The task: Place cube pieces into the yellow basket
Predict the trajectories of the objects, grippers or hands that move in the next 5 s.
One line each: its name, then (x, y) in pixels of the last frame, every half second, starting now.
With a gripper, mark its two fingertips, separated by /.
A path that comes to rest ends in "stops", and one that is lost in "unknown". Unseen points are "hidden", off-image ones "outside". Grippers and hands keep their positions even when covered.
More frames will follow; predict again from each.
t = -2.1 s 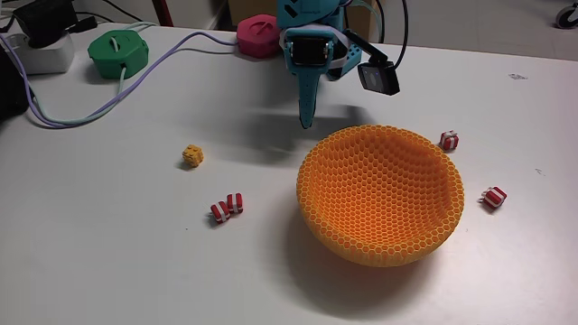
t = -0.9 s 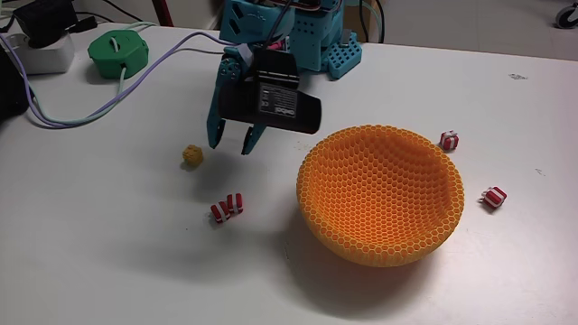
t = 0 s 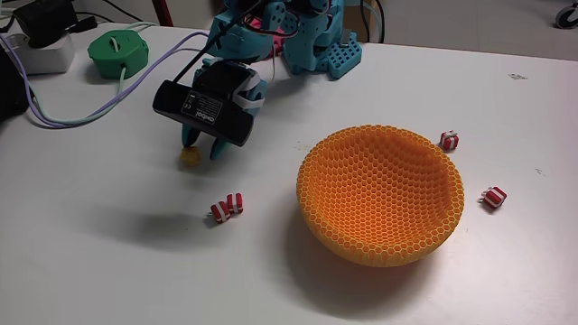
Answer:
yellow toy brick: (190, 157) (180, 163) (173, 164) (171, 164) (172, 164) (175, 167) (176, 169) (192, 167) (282, 155) (381, 175) (365, 209)
teal robot gripper: (186, 148)/(212, 160) (175, 154)/(203, 168) (167, 156)/(193, 169) (158, 155)/(188, 171) (153, 157)/(183, 172) (167, 165)/(191, 174) (167, 167)/(188, 177) (182, 165)/(202, 175) (262, 155)/(295, 157) (317, 156)/(381, 153) (210, 153)/(275, 167)

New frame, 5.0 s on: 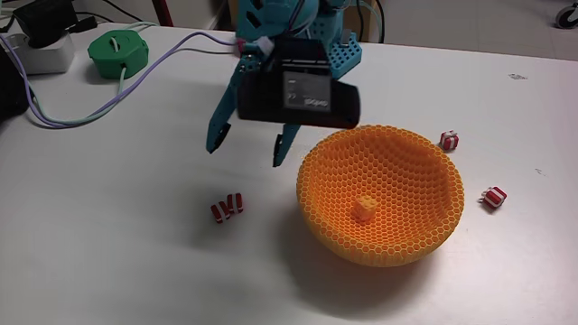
red and white gift cube: (235, 203) (235, 203) (235, 203) (236, 204) (233, 190) (261, 181) (383, 191) (381, 204) stops
teal robot gripper: (210, 153)/(275, 167) (206, 196)/(259, 208) (203, 199)/(246, 207) (223, 203)/(247, 207) (221, 188)/(245, 192) (249, 175)/(275, 177) (332, 170)/(378, 166) (198, 172)/(265, 186) (196, 196)/(246, 210) (196, 210)/(240, 222) (201, 219)/(227, 226)

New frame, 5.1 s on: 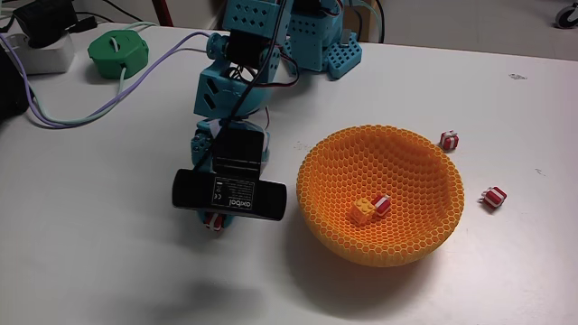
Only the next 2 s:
red and white gift cube: (214, 220) (305, 197) (371, 186) (394, 192) (394, 192)
teal robot gripper: (202, 221)/(225, 227) (290, 194)/(321, 191) (367, 155)/(409, 143) (431, 107)/(484, 82) (437, 135)/(481, 107)

